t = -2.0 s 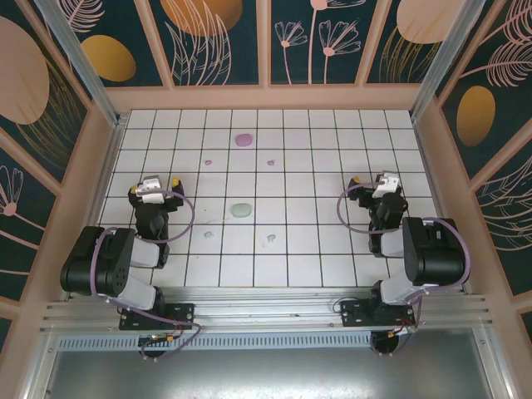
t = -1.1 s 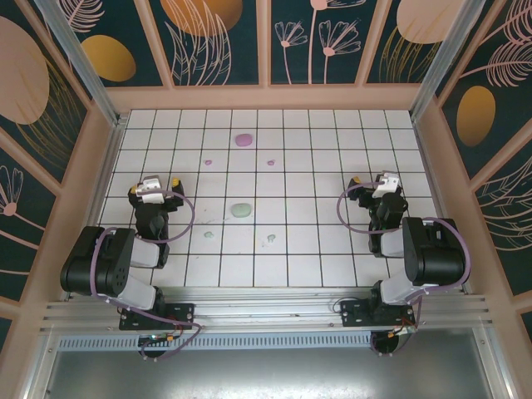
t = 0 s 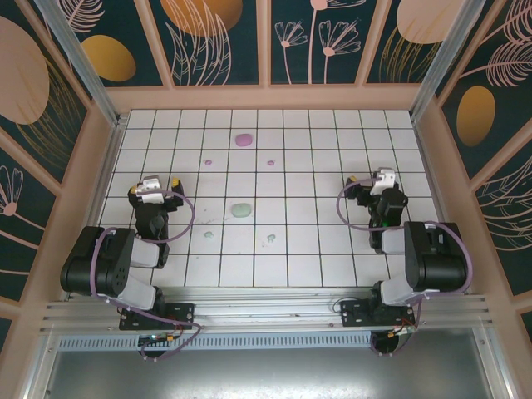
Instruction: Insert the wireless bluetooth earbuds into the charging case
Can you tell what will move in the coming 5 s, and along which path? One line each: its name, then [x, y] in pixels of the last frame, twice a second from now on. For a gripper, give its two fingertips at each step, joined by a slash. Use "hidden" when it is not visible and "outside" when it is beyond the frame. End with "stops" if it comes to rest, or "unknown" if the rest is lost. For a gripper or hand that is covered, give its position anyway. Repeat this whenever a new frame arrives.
purple charging case: [244, 140] [244, 140] [244, 140] [244, 140] hidden hidden [241, 140] [236, 139] stops
robot's left gripper: [142, 184]/[172, 179] [148, 137]/[177, 132] [181, 149]/[201, 143] [186, 150]/[205, 143] [186, 153]/[205, 146] [186, 157]/[205, 149] [184, 155]/[203, 148] [184, 163]/[204, 157] [200, 136]/[219, 131] [215, 132]/[234, 133] [221, 135]/[238, 136]
robot's right gripper: [354, 177]/[381, 179] [312, 134]/[337, 131] [241, 125]/[264, 118] [237, 131]/[261, 129] [231, 137]/[252, 135] [236, 142]/[252, 140] [242, 147]/[254, 144] [243, 162]/[256, 159] [251, 148]/[266, 147] [273, 160]/[289, 160] [272, 158]/[288, 158]

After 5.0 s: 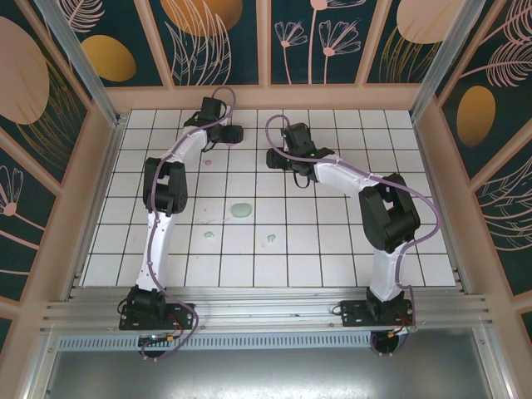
purple charging case: [233, 139] hidden hidden [234, 182] hidden [239, 181] stops
purple earbud: [208, 162] [208, 162] hidden hidden hidden hidden hidden [208, 162] [208, 162] hidden [208, 182]
robot's left gripper: [221, 135]/[237, 136] [229, 140]/[240, 141] [225, 164]/[236, 163] [222, 172]/[241, 174] [219, 172]/[236, 180] [223, 182]/[238, 190] [225, 167]/[241, 175] [203, 144]/[216, 143] [206, 157]/[212, 156] [206, 165]/[210, 165] [199, 174]/[212, 173]
robot's right gripper: [272, 158]/[288, 158] [273, 159]/[289, 159] [279, 160]/[295, 161] [280, 165]/[296, 166] [287, 170]/[303, 171] [290, 171]/[305, 173] [291, 170]/[306, 173] [290, 171]/[305, 173] [287, 174]/[302, 177] [285, 175]/[300, 177] [277, 175]/[292, 176]

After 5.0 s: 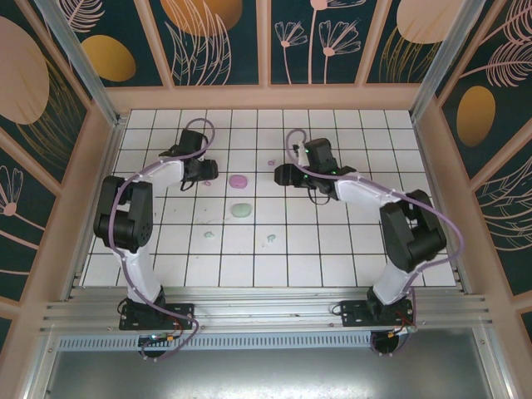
purple charging case: [239, 181] [239, 181] hidden [241, 185] [245, 167] [247, 162] [248, 163] hidden hidden hidden [241, 181]
robot's left gripper: [199, 174]/[212, 172] [195, 168]/[211, 166] [197, 173]/[213, 170] [199, 174]/[215, 171] [223, 167]/[234, 162] [240, 166]/[249, 162] [244, 163]/[246, 162] [246, 165]/[251, 166] [233, 174]/[239, 176] [233, 175]/[247, 181] [239, 163]/[260, 170]
robot's right gripper: [277, 175]/[291, 176] [240, 180]/[253, 171] [234, 188]/[245, 177] [238, 188]/[243, 183] [240, 172]/[246, 166] [240, 172]/[246, 166] [241, 173]/[251, 163] [291, 162]/[305, 160] [316, 167]/[331, 169] [315, 169]/[329, 171] [306, 164]/[319, 167]

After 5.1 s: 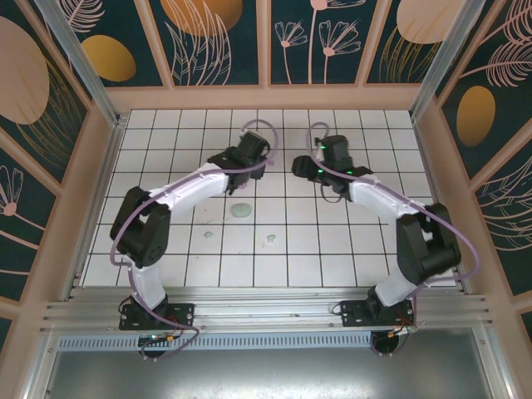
purple charging case: [241, 181] hidden hidden hidden hidden [254, 176] [257, 181] stops
robot's left gripper: [235, 157]/[256, 162] [192, 175]/[211, 172] [192, 173]/[211, 170] [190, 177]/[209, 174] [205, 168]/[221, 171] [229, 173]/[236, 190] [248, 178]/[251, 196] [255, 183]/[256, 197] [255, 184]/[256, 198] [256, 186]/[256, 195] [256, 183]/[256, 190]
robot's right gripper: [296, 165]/[310, 169] [238, 186]/[255, 185] [234, 183]/[252, 181] [239, 181]/[247, 179] [253, 182]/[259, 177] [258, 186]/[261, 179] [260, 189]/[262, 180] [259, 193]/[260, 184] [259, 195]/[260, 187] [260, 195]/[261, 186] [261, 190]/[263, 176]

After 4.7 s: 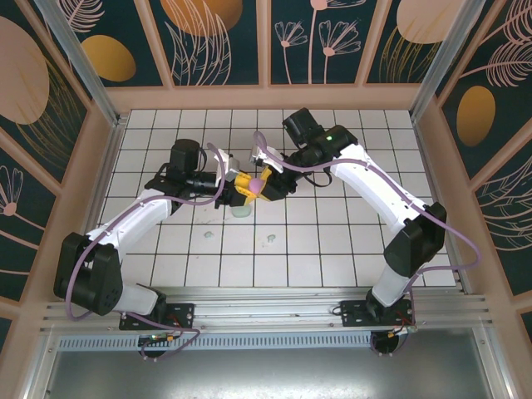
purple charging case: [256, 185] [256, 181] [255, 178] [253, 177] [251, 177] [249, 176] [249, 176] [246, 172] [235, 164] [219, 155] [203, 146]
robot's left gripper: [256, 186]/[256, 194] [254, 184]/[255, 191] [250, 179]/[252, 185] [249, 179]/[250, 186] [249, 180]/[250, 187] [246, 178]/[248, 184] [245, 182]/[247, 189] [243, 180]/[245, 186] [229, 169]/[232, 174] [214, 157]/[219, 162] [199, 156]/[206, 160]
robot's right gripper: [260, 195]/[261, 186] [267, 182]/[272, 167] [262, 191]/[266, 171] [255, 188]/[257, 172] [253, 183]/[255, 167] [252, 180]/[256, 164] [254, 162]/[262, 147] [257, 156]/[267, 144] [271, 148]/[284, 145] [249, 156]/[260, 156] [212, 162]/[222, 159]

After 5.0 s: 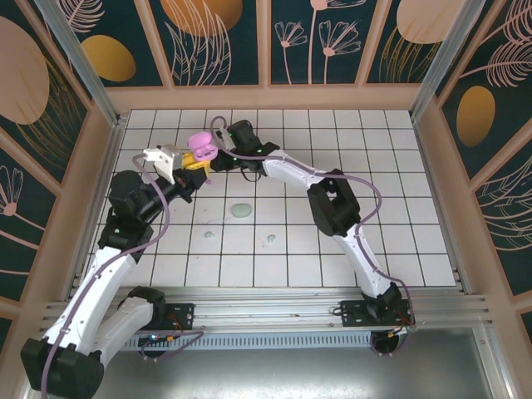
purple charging case: [203, 146] [199, 151] [197, 153] [197, 154] [201, 156] [219, 163] [244, 172] stops
purple earbud: [208, 182] hidden hidden hidden hidden hidden hidden hidden [302, 204] stops
robot's left gripper: [200, 156]/[206, 160] [194, 161]/[201, 165] [194, 163]/[201, 167] [194, 164]/[200, 168] [195, 166]/[202, 170] [213, 172]/[218, 178] [239, 180]/[242, 186] stops
robot's right gripper: [212, 162]/[222, 159] [205, 177]/[211, 174] [207, 180]/[213, 177] [206, 183]/[211, 180] [214, 184]/[215, 183] [265, 188]/[267, 187] [301, 206]/[303, 205] [300, 204]/[308, 199] [304, 200]/[308, 200] [309, 209]/[309, 209] [303, 215]/[303, 215]

